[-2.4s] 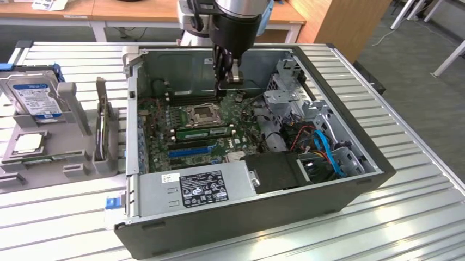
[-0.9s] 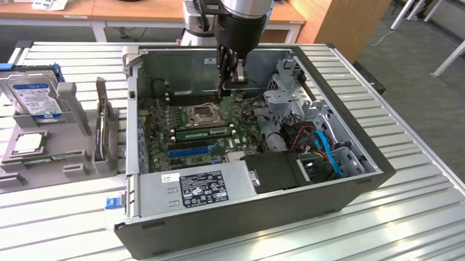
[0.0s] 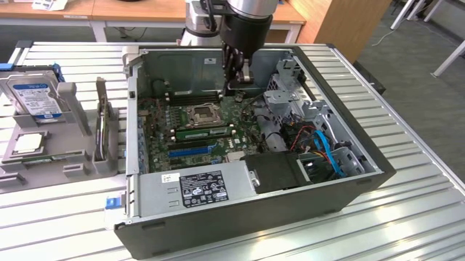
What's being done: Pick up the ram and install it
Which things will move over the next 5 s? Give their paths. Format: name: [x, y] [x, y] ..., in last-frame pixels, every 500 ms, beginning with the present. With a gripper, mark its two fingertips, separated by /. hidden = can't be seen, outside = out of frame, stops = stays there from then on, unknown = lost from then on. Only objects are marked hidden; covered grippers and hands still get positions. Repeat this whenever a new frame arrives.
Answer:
black robot gripper: [229, 96]/[228, 93] [232, 96]/[231, 93] [235, 96]/[234, 93] [237, 96]/[237, 93] [239, 96]/[238, 93] [240, 96]/[240, 93] [240, 96]/[240, 93] [240, 97]/[239, 94] [239, 99]/[238, 96] stops

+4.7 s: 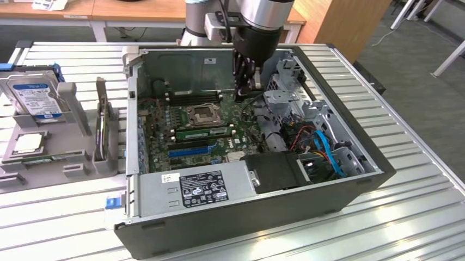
black robot gripper: [239, 101]/[238, 98] [239, 103]/[238, 100] [238, 105]/[238, 102] [238, 106]/[238, 103] [238, 107]/[237, 104] [238, 108]/[237, 105] [237, 109]/[237, 107] [237, 110]/[236, 108] stops

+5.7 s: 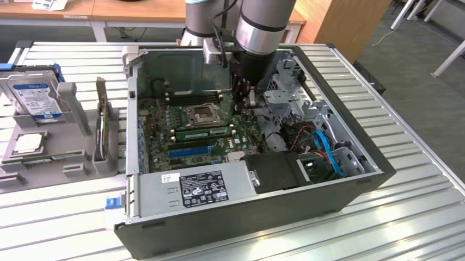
black robot gripper: [236, 115]/[235, 112] [236, 116]/[235, 113] [235, 118]/[235, 115] [235, 119]/[234, 116] [234, 120]/[234, 117] [234, 122]/[233, 119] stops

